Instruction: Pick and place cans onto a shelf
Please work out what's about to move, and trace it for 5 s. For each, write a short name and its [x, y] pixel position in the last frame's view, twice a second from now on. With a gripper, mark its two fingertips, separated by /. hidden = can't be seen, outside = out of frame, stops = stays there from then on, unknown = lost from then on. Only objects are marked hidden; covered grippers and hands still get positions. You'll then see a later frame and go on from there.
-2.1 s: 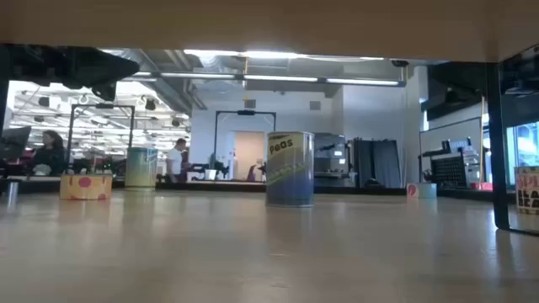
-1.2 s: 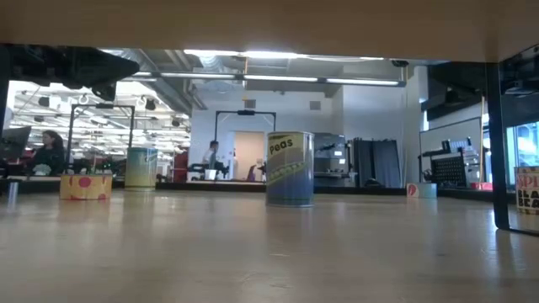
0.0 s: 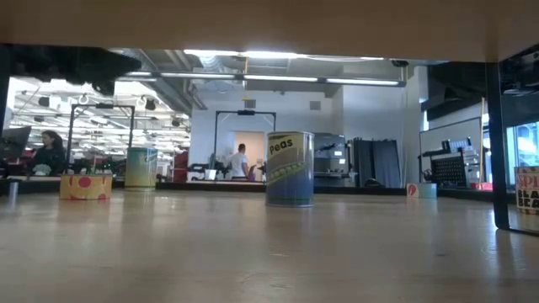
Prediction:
right gripper: [432, 69]/[430, 72] outside outside outside outside outside outside outside [258, 87]/[263, 85] [269, 110]/[275, 106] [275, 125]/[282, 121]

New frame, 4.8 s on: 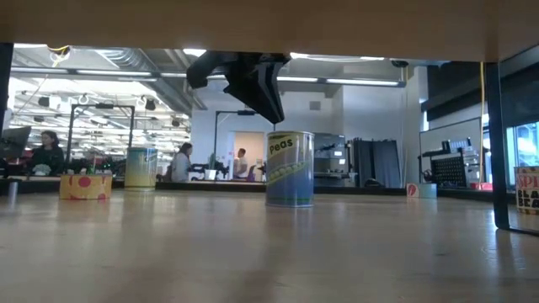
peas can: [290, 169] [290, 169] [289, 169] [289, 169] [288, 169] [288, 169] [296, 169] [290, 169] [296, 143] [303, 81] hidden
right gripper: [275, 124]/[282, 120] [275, 128]/[282, 124] [274, 131]/[281, 127] [273, 133]/[280, 129] [273, 136]/[280, 131] [273, 136]/[280, 132] [284, 137]/[288, 134] [282, 138]/[286, 135] [289, 114]/[293, 111] outside outside

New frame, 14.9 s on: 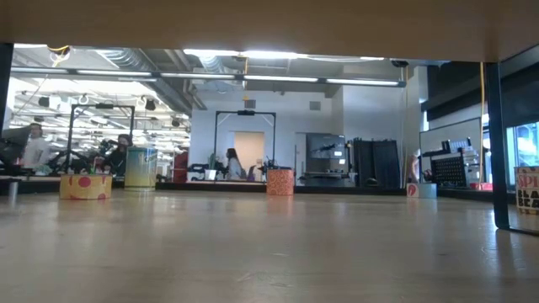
left gripper: outside outside outside [205, 60]/[210, 60] [195, 68]/[200, 68] [178, 80]/[184, 80] [162, 93]/[168, 93] [155, 114]/[161, 113] [148, 128]/[155, 127] stops

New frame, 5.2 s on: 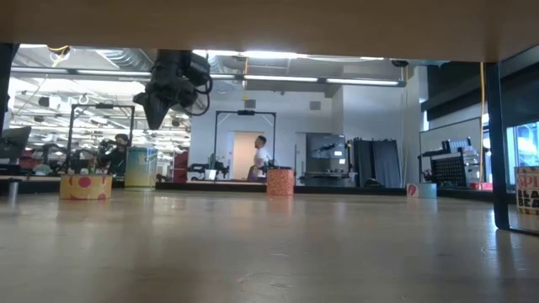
tall blue and yellow can: [141, 168] [141, 168] [141, 168] [141, 168] [139, 168] [134, 165] [129, 151] [148, 113] hidden hidden hidden
left gripper: [152, 130]/[157, 129] [147, 132]/[154, 131] [141, 143]/[147, 143] [141, 144]/[147, 144] [136, 150]/[141, 150] [135, 147]/[138, 147] [132, 131]/[135, 130] [148, 92]/[150, 91] outside outside outside

